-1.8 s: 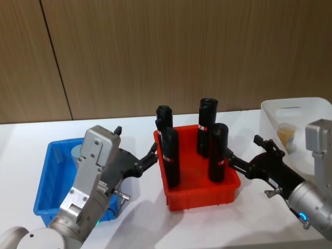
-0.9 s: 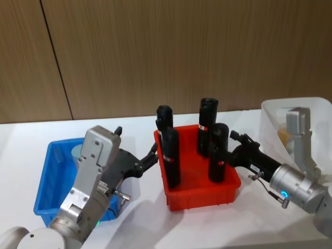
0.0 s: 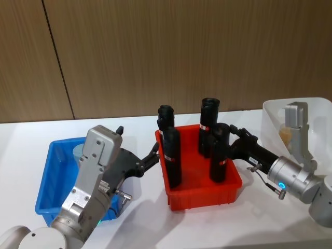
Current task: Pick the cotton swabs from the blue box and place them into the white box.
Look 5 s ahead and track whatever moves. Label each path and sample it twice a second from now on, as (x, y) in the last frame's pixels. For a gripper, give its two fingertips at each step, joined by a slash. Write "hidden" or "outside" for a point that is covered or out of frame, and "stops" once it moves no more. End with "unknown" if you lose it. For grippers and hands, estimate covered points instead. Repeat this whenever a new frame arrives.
black garbage bag roll: (219, 153) (218, 153) (218, 149) (217, 145) (221, 133) (240, 113) (269, 99) (298, 107) (309, 139) (317, 154) (311, 152)
robot's right gripper: (208, 136)/(229, 126) (208, 138)/(228, 127) (207, 137)/(223, 129) (208, 131)/(219, 125) (211, 117)/(222, 110) (228, 95)/(241, 88) (259, 81)/(274, 74) (290, 87)/(305, 81) (299, 94)/(322, 87) (298, 97)/(331, 87) (299, 98)/outside

